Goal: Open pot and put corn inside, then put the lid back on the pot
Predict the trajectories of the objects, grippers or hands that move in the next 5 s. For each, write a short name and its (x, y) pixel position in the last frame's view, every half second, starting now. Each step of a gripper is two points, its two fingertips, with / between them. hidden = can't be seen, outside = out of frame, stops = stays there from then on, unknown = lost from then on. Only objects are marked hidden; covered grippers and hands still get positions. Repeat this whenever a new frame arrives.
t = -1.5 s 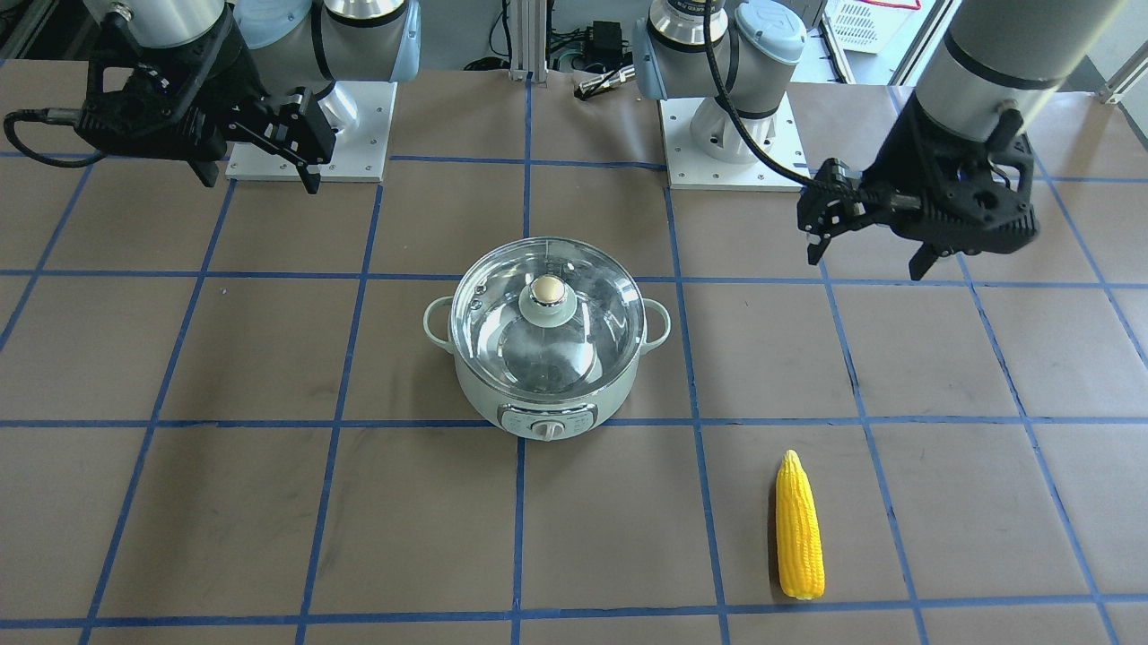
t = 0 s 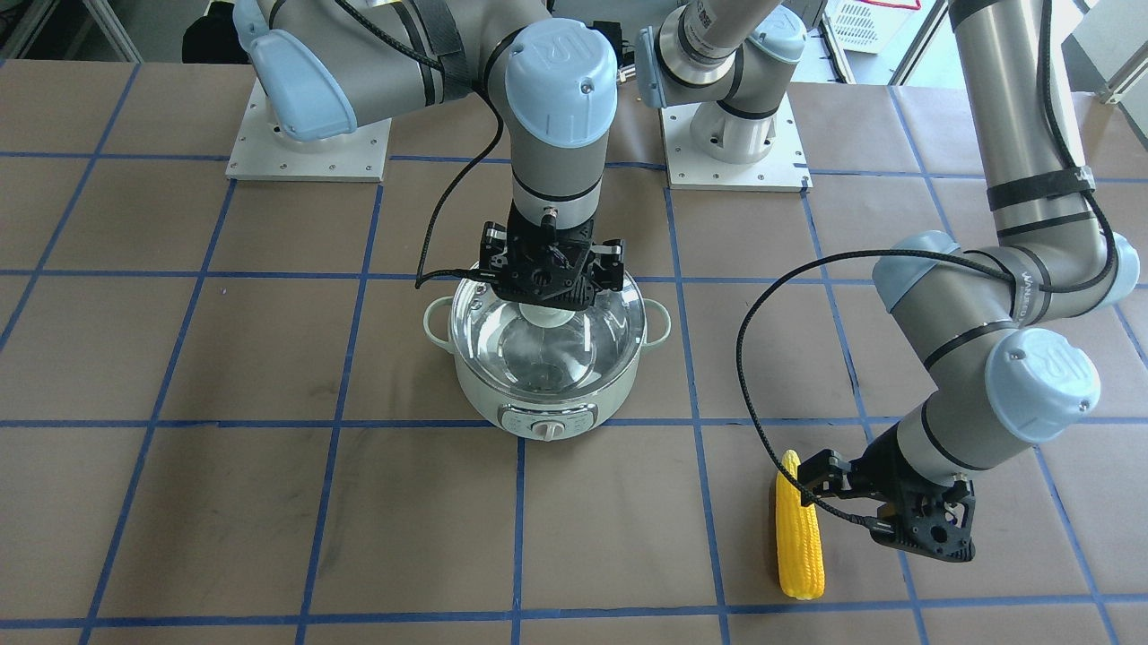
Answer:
glass pot lid with knob: (547, 315) (547, 315) (547, 315) (543, 313) (492, 289) (440, 265) (391, 243) (348, 229) (305, 215) (283, 208) (283, 208)
yellow corn cob: (798, 527) (803, 527) (807, 527) (809, 522) (783, 467) (757, 411) (723, 363) (650, 351) (578, 339) (540, 338) (537, 344)
robot's left gripper: (876, 517)/(806, 499) (845, 530)/(780, 516) (832, 536)/(772, 525) (816, 534)/(786, 531) (840, 490)/(808, 488) (824, 439)/(798, 438) (717, 367)/(689, 366) (572, 309)/(546, 307) (558, 303)/(533, 301) (554, 326)/(531, 324) (555, 332)/(529, 330)
robot's right gripper: (584, 299)/(511, 288) (582, 304)/(512, 293) (576, 306)/(516, 296) (566, 304)/(528, 298) (568, 297)/(529, 291) (529, 266)/(487, 261) (397, 212)/(349, 209) (307, 184)/(256, 183) stops

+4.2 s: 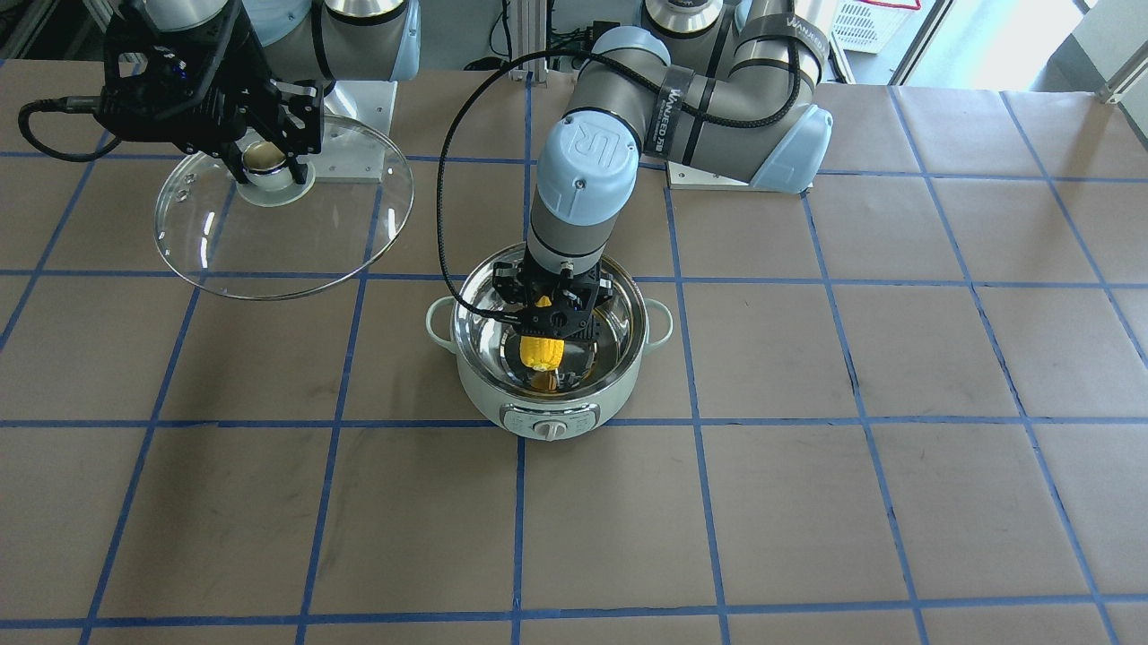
glass pot lid with knob: (283, 208) (283, 208) (282, 208) (284, 207) (287, 207) (312, 213) (447, 259) (514, 297) (549, 317) stops
robot's left gripper: (557, 313)/(533, 311) (554, 331)/(530, 329) (560, 330)/(525, 327) (584, 313)/(517, 308) (654, 313)/(581, 314) (755, 321)/(672, 322) (836, 286)/(745, 289) (835, 271)/(743, 273) (822, 257)/(734, 258) stops
robot's right gripper: (302, 181)/(251, 181) (303, 181)/(251, 181) (303, 181)/(251, 180) (302, 181)/(251, 180) (299, 179)/(247, 178) (352, 188)/(302, 184) (521, 263)/(478, 256) (570, 300)/(529, 293) (567, 303)/(528, 297) stops

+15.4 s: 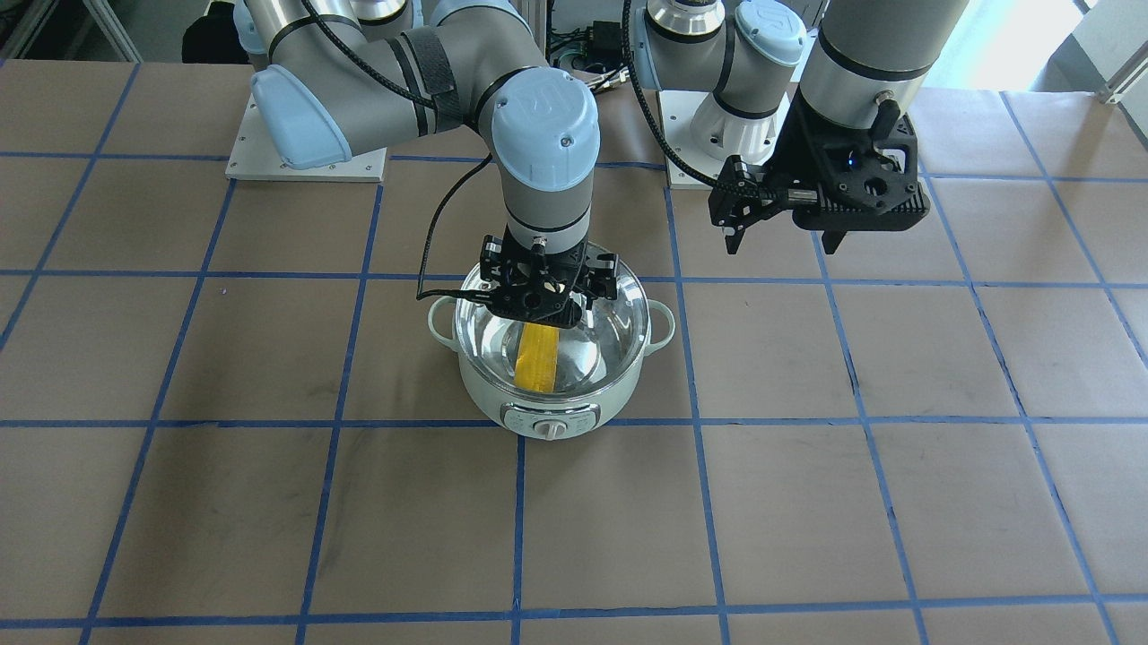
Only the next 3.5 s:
robot's right gripper: (583, 304)/(513, 292) (552, 291)/(478, 278) (408, 227)/(322, 217) (345, 193)/(254, 190) (339, 192)/(246, 190) (319, 200)/(224, 191) stops

